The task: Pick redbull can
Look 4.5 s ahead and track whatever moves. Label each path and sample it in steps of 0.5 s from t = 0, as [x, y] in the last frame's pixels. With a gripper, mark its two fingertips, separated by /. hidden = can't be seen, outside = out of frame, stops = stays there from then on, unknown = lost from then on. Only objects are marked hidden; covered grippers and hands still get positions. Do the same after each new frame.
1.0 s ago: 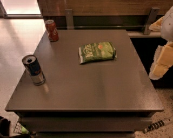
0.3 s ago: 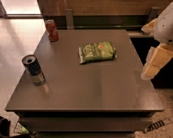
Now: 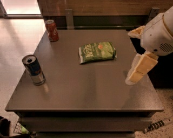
robot gripper: [128, 82]/[129, 34] [101, 84]/[106, 38] [75, 81]/[85, 38] [71, 81]/[82, 39] [58, 82]/[70, 42] [39, 85]/[54, 46] [26, 89]/[42, 52] [25, 79]/[35, 59] [25, 74]/[32, 63] [24, 75]/[31, 63]

